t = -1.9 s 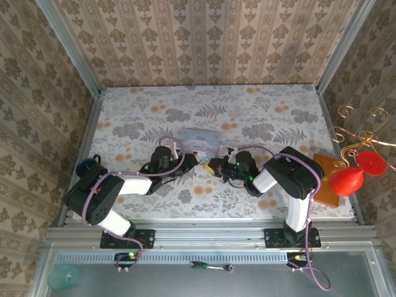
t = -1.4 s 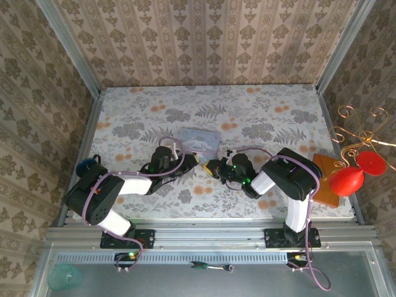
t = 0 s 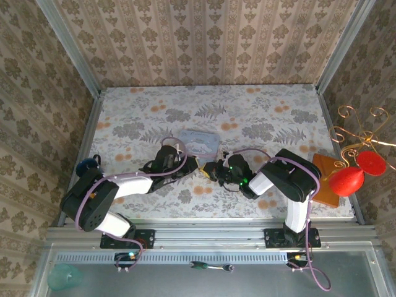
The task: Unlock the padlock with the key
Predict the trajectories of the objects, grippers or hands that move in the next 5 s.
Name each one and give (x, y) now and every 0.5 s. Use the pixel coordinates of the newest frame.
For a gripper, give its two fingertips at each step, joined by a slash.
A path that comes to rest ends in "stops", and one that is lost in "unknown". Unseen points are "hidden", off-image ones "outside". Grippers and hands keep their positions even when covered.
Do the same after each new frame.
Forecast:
light blue tin box: (199, 146) (200, 146) (200, 147) (198, 147) (197, 148) (196, 149) (194, 151) (192, 153) (189, 153) stops
small silver key: (200, 168) (203, 169) (202, 168) (200, 167) (198, 169) (196, 172) (195, 175) (191, 177) (187, 177) hidden hidden
robot's left gripper: (197, 165)/(199, 164) (200, 166)/(202, 165) (200, 166)/(201, 165) (197, 165)/(199, 164) (196, 167)/(197, 166) (195, 169)/(196, 168) (192, 173)/(194, 172) (187, 173)/(189, 172) (182, 172)/(184, 171) (181, 173)/(182, 172) (184, 174)/(186, 173)
robot's right gripper: (201, 168)/(201, 169) (204, 168)/(205, 169) (203, 165)/(204, 168) (203, 160)/(205, 165) (201, 162)/(203, 167) (198, 169)/(200, 173) (200, 170)/(202, 174) (196, 165)/(201, 166) (191, 180)/(197, 174) (186, 190)/(191, 181) (187, 190)/(191, 181)

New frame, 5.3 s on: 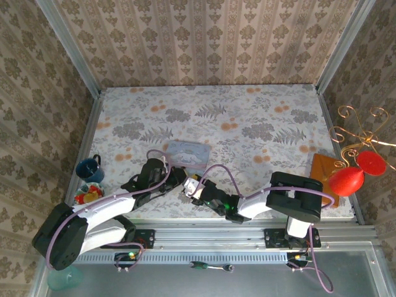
light blue tin box: (188, 157) (188, 157) (188, 157) (188, 156) (189, 155) (189, 154) (190, 154) (190, 153) (191, 152) stops
robot's right gripper: (187, 186)/(192, 178) (189, 184)/(193, 178) (191, 180)/(193, 178) (191, 181)/(193, 178) (190, 181)/(192, 180) (189, 182)/(191, 181) (189, 181)/(194, 179) (193, 178)/(200, 175) (198, 175)/(205, 173) (199, 174)/(206, 172) (200, 171)/(207, 170)

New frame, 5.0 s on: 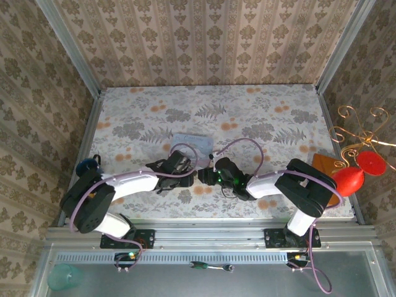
small black padlock: hidden (193, 169) (193, 169) (193, 169) (193, 169) (197, 168) (202, 167) (207, 164) (210, 162) (210, 161) (210, 158)
small silver key: (196, 178) (197, 176) (197, 176) (196, 176) (195, 177) (198, 176) (203, 175) (208, 172) hidden hidden hidden
robot's left gripper: (182, 179)/(190, 179) (163, 168)/(176, 166) (159, 158)/(171, 154) (162, 153)/(174, 149) (163, 151)/(175, 148) (168, 151)/(181, 148) (174, 155)/(188, 152) (178, 159)/(191, 157) (183, 164)/(196, 162) (185, 166)/(198, 164) (186, 166)/(199, 164)
robot's right gripper: (200, 171)/(207, 170) (201, 165)/(207, 164) (197, 171)/(203, 170) (194, 169)/(198, 169) (195, 170)/(197, 170) (199, 169)/(200, 169) (203, 168)/(204, 168) (211, 164)/(211, 164) (213, 163)/(214, 163) stops

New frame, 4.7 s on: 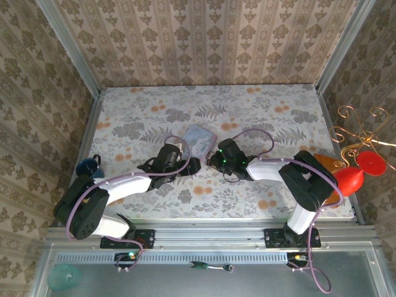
light blue tin box: (196, 147) (196, 147) (196, 146) (192, 140) stops
small black padlock: (209, 161) (211, 155) (214, 153) (215, 166) (210, 185) (212, 190) (216, 191) stops
small silver key: hidden hidden hidden (216, 175) (212, 193) (215, 197) (220, 197) stops
robot's left gripper: (185, 166)/(199, 164) (186, 166)/(199, 164) (184, 166)/(198, 163) (173, 153)/(187, 151) (149, 158)/(167, 158) (141, 162)/(161, 161) (138, 161)/(158, 159) (129, 160)/(151, 156) (114, 146)/(137, 141) (116, 146)/(138, 145) (114, 142)/(136, 140)
robot's right gripper: (212, 161)/(213, 162) (214, 157)/(214, 157) (216, 154)/(217, 155) (217, 168)/(218, 168) (213, 190)/(214, 190) (212, 190)/(212, 190) (217, 187)/(222, 186) (218, 158)/(231, 153) (245, 146)/(268, 139) (264, 145)/(286, 143) (270, 138)/(293, 139)

